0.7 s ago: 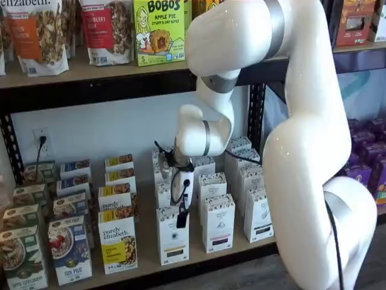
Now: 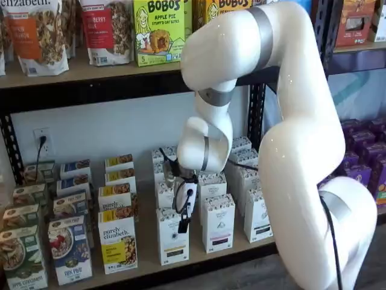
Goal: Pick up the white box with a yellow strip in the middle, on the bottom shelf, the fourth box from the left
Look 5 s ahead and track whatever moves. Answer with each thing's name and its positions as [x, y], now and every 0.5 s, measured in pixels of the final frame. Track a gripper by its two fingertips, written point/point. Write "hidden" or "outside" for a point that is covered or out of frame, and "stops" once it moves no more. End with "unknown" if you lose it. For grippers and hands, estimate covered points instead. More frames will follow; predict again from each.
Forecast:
gripper: [183, 231]/[177, 210] [179, 227]/[174, 206] [178, 225]/[173, 204] [176, 223]/[171, 203] [176, 223]/[172, 202] [177, 225]/[172, 205] [177, 229]/[172, 210] [179, 229]/[174, 210] [179, 230]/[174, 210] stops

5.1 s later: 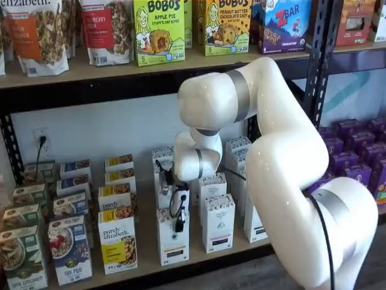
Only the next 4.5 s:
white box with yellow strip: [173, 236] [173, 236] [172, 238] [171, 241] [173, 245] [178, 247] [180, 244] [183, 236] [188, 228] [192, 221]
gripper: [179, 228]/[175, 213] [178, 227]/[175, 216] [177, 228]/[174, 217] [176, 232]/[173, 221] [178, 235]/[175, 223] [183, 237]/[180, 225] [186, 233]/[183, 221] [188, 223]/[184, 211] [194, 216]/[190, 203] [199, 207]/[194, 195]

